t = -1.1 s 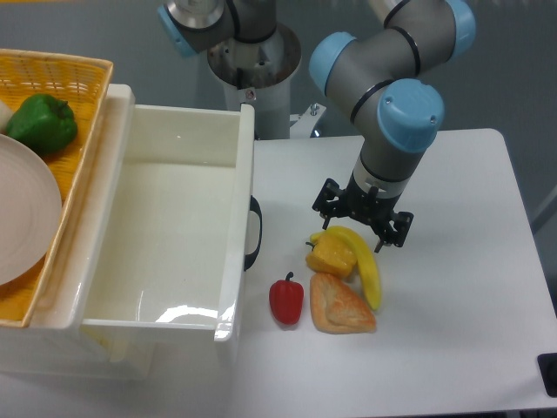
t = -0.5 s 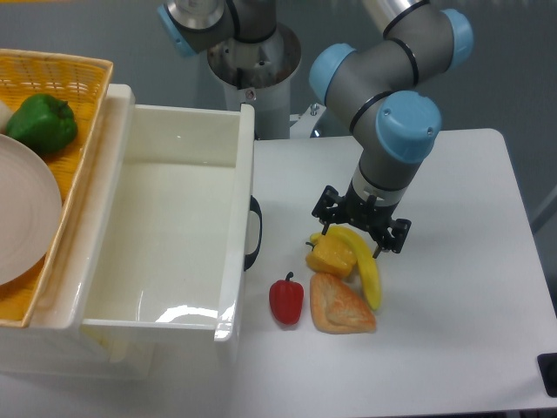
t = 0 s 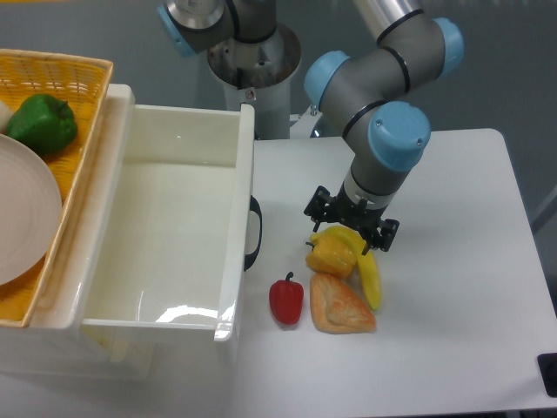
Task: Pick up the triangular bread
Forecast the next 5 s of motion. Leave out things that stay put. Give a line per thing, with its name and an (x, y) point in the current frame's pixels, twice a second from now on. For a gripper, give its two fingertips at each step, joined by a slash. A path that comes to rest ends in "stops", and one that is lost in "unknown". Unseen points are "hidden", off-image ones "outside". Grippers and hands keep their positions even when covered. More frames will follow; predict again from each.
gripper: (362, 248)/(317, 227) (355, 255)/(311, 233) (355, 257)/(316, 228) (370, 287)/(331, 258) (372, 308)/(330, 282) (365, 321)/(325, 293) (362, 320)/(323, 293) (364, 318)/(326, 292) (354, 314)/(333, 300) (353, 315)/(342, 308) (356, 311)/(345, 304)

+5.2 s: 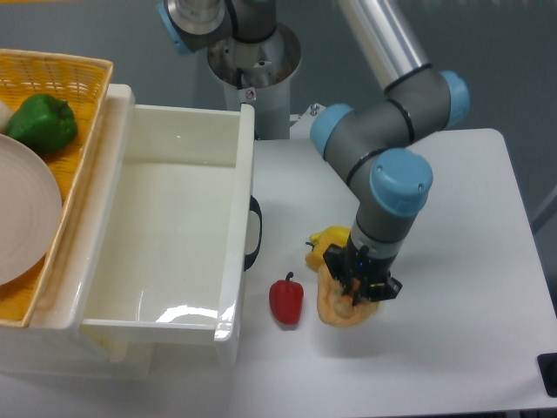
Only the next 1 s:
triangular bread: (345, 298) (331, 263) (322, 235)
gripper: (356, 300)/(344, 293) (342, 266)/(330, 258) (334, 240)/(324, 231)

